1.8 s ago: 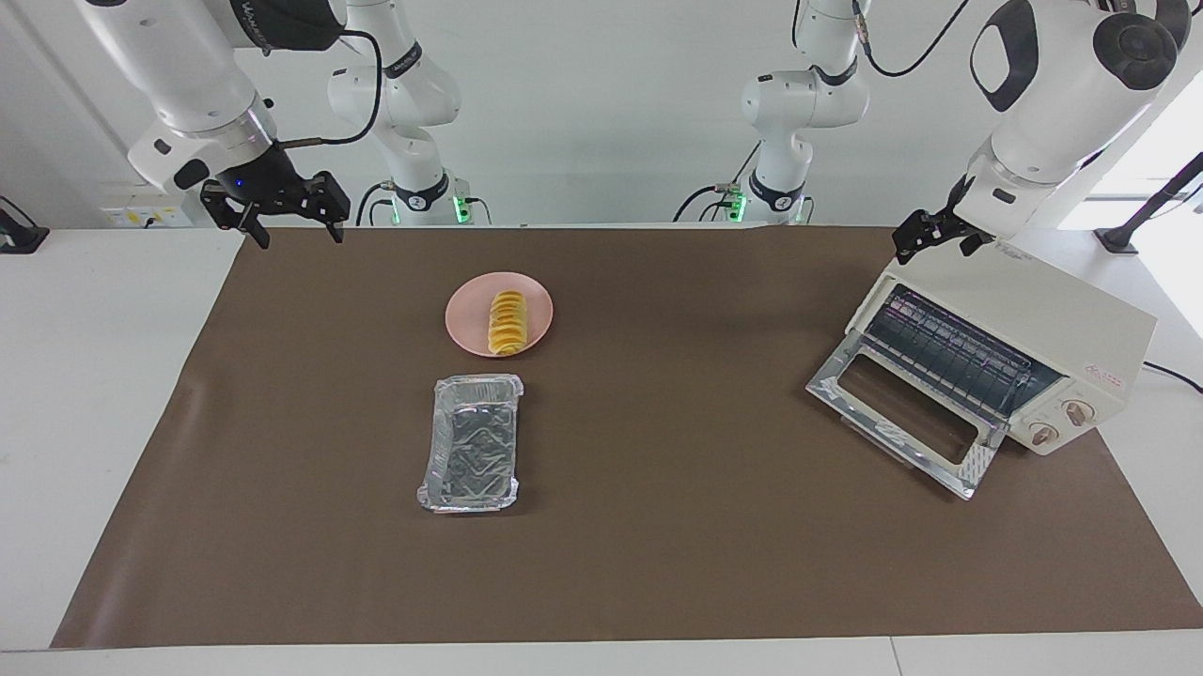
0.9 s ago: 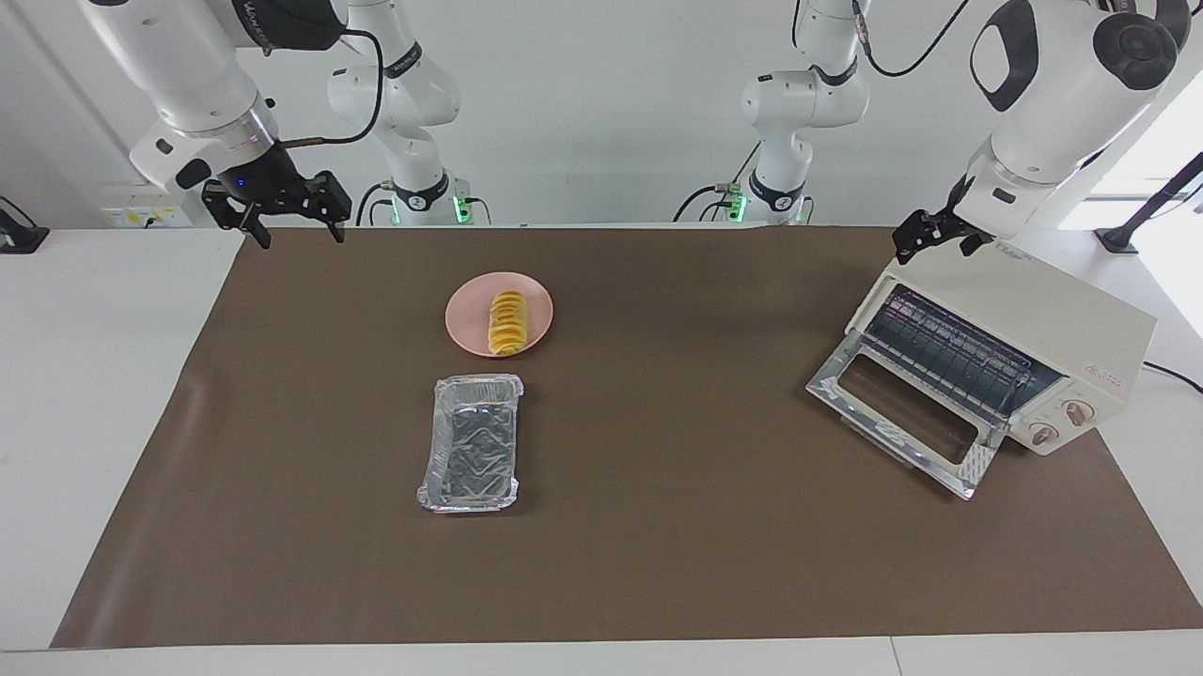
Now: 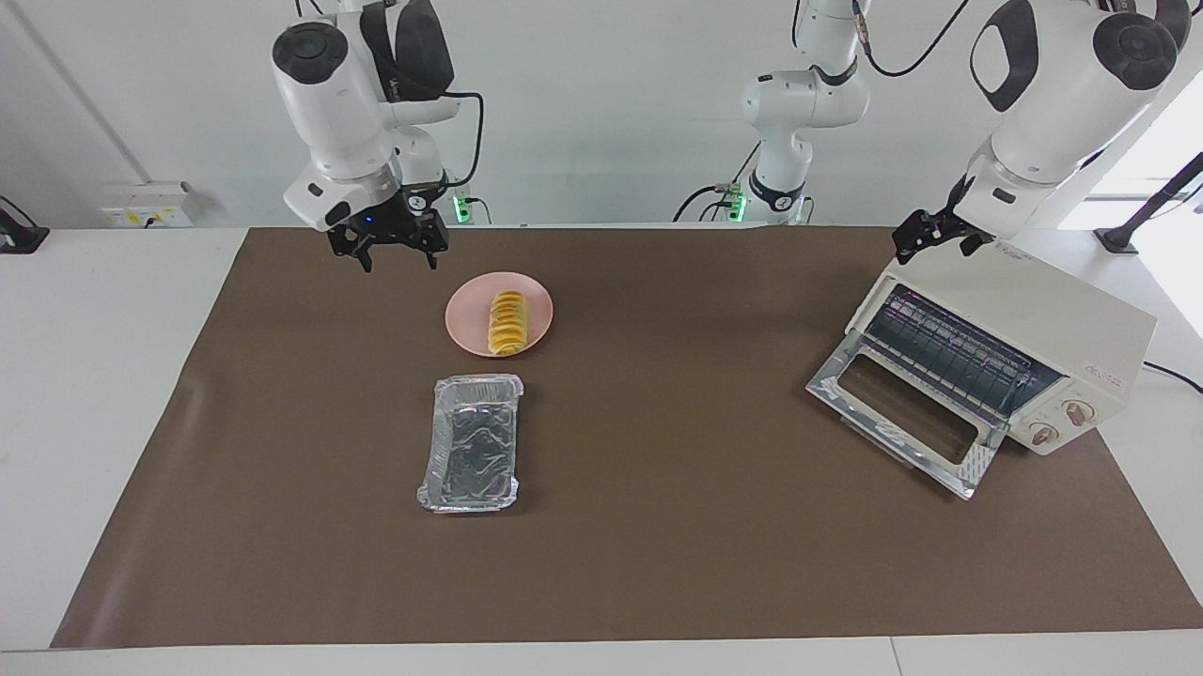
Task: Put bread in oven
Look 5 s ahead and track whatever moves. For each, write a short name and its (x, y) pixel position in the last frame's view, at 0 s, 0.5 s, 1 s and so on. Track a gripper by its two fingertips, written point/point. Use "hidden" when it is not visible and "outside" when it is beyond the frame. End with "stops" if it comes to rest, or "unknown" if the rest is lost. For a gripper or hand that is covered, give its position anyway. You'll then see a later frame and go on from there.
yellow ridged bread: (508, 321) (508, 321) (508, 321) (508, 321) (507, 323) (504, 327) (480, 349) (449, 395) (458, 444) (469, 462) (480, 461)
robot's right gripper: (371, 268)/(431, 265) (444, 301)/(497, 301) (478, 315)/(526, 315) (485, 321)/(532, 320) (491, 325)/(526, 325) (504, 331)/(512, 331) (486, 332)/(493, 332) (443, 383)/(451, 383) (454, 447)/(461, 446) (465, 458)/(472, 457) (474, 460)/(484, 459)

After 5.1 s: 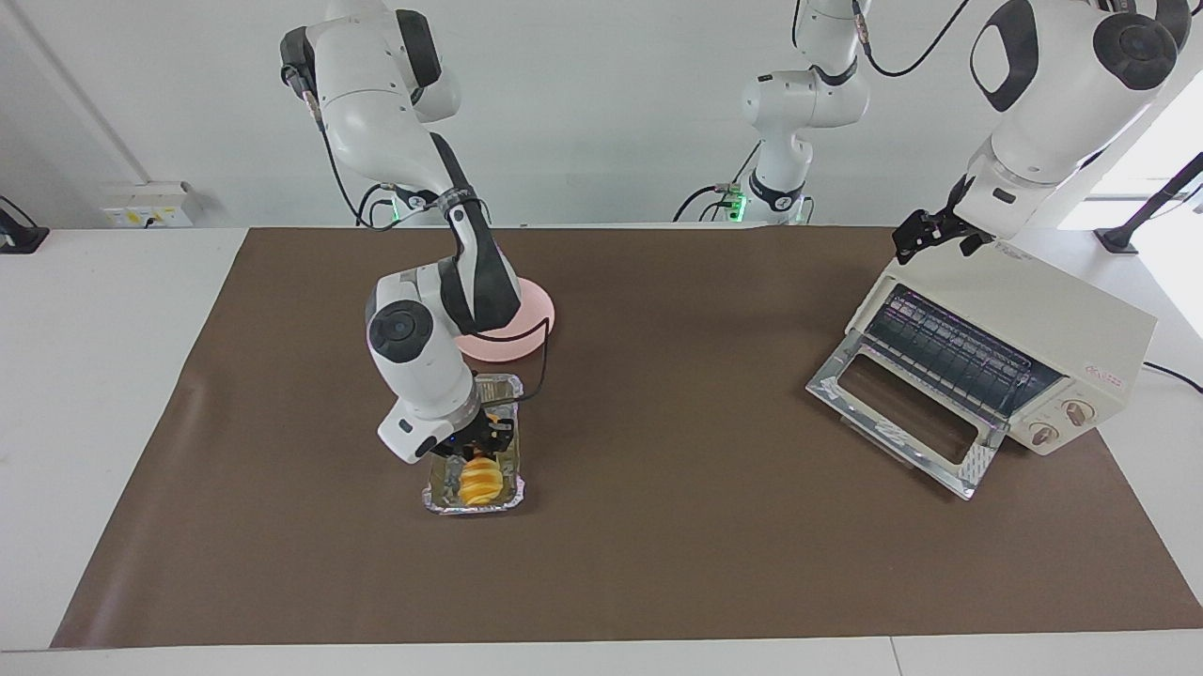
yellow ridged bread: (483, 460) (483, 460) (483, 460) (483, 460) (479, 461) (507, 447) (608, 410) (679, 393) (679, 406) stops
foil tray: (474, 443) (474, 443) (474, 443) (474, 443) (472, 444) (502, 430) (606, 393) (678, 377) (677, 390) stops
robot's left gripper: (905, 259)/(965, 250) (905, 259)/(965, 250) (905, 259)/(965, 250) (905, 259)/(965, 250) (905, 259)/(965, 250) (905, 259)/(965, 250) (905, 259)/(965, 250) (905, 259)/(965, 250) (905, 259)/(965, 250) (905, 259)/(965, 250) (862, 276)/(924, 270)
robot's right gripper: (471, 460)/(490, 458) (437, 445)/(494, 441) (394, 448)/(451, 443) (411, 457)/(451, 453) (433, 455)/(434, 455) (435, 442)/(436, 442) (570, 393)/(570, 393) (657, 381)/(658, 381) (639, 404)/(640, 404) (623, 404)/(651, 403) (530, 396)/(585, 400)

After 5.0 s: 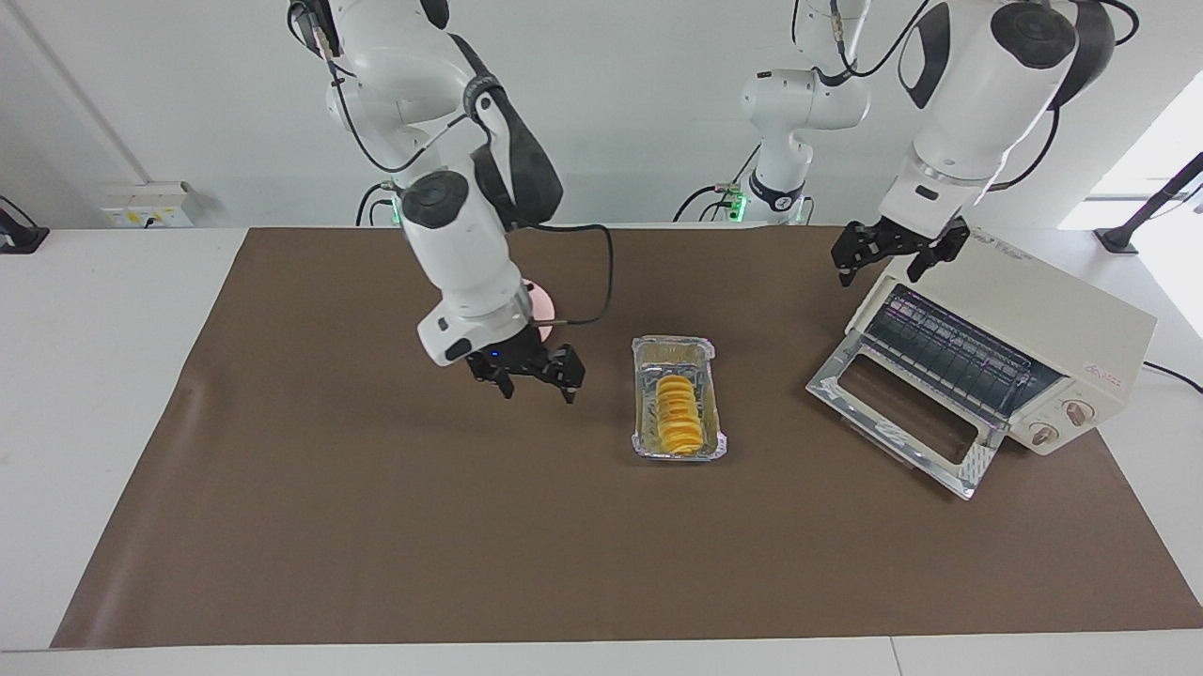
yellow ridged bread: (679, 413) (679, 413) (679, 413) (678, 413) (675, 413) (699, 411) (795, 420) (912, 391) (953, 373) (964, 364) (963, 354)
foil tray: (677, 398) (677, 398) (677, 398) (677, 398) (673, 398) (696, 396) (788, 403) (908, 381) (944, 361) (954, 353) (953, 350)
robot's left gripper: (851, 281)/(914, 276) (716, 319)/(775, 322) (631, 373)/(685, 374) (605, 402)/(657, 402) (620, 402)/(636, 401) (655, 400)/(656, 400) (750, 415)/(751, 414) (881, 404)/(881, 403) (929, 391)/(929, 390) (937, 380)/(938, 380) (932, 371)/(933, 370)
robot's right gripper: (513, 395)/(569, 399) (374, 374)/(435, 368) (284, 316)/(350, 305) (267, 264)/(334, 255) (256, 270)/(323, 263) (249, 271)/(316, 264) (248, 270)/(316, 264) stops

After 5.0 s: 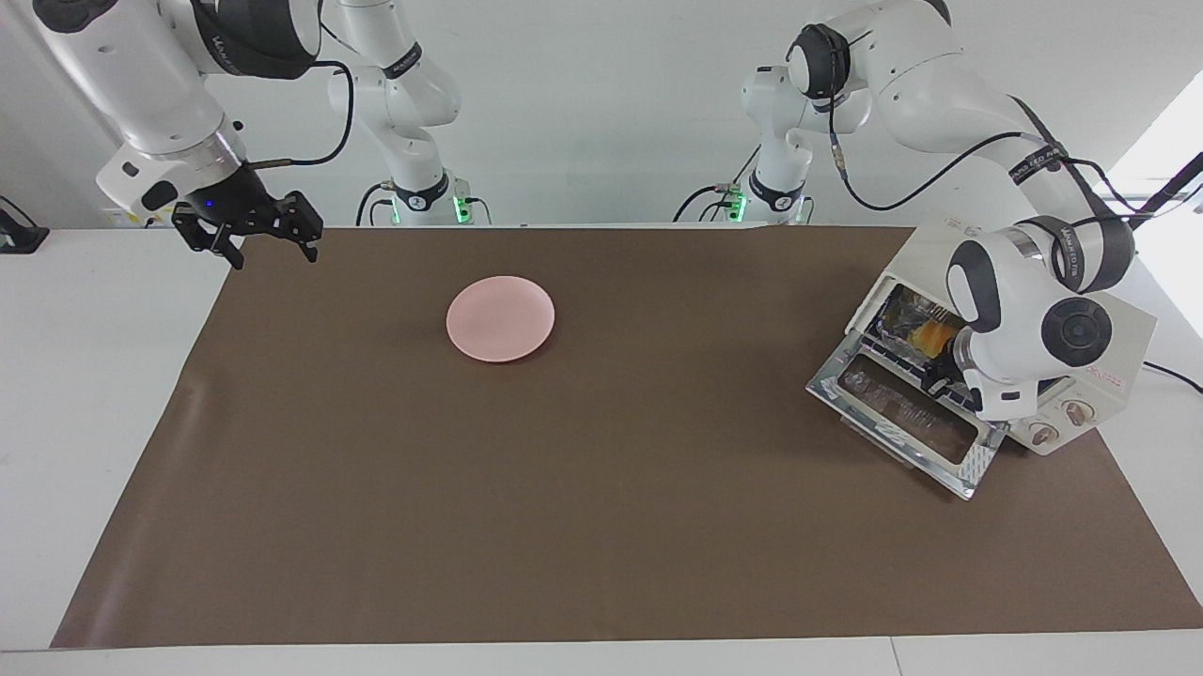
robot's left gripper: (932, 370)/(933, 369) (933, 399)/(960, 370) (945, 391)/(995, 359) (932, 312)/(993, 300) (922, 264)/(987, 261) (920, 239)/(982, 239) (909, 221)/(970, 224) (915, 232)/(976, 234) (910, 235)/(972, 237) (913, 239)/(977, 240) (903, 241)/(968, 243)

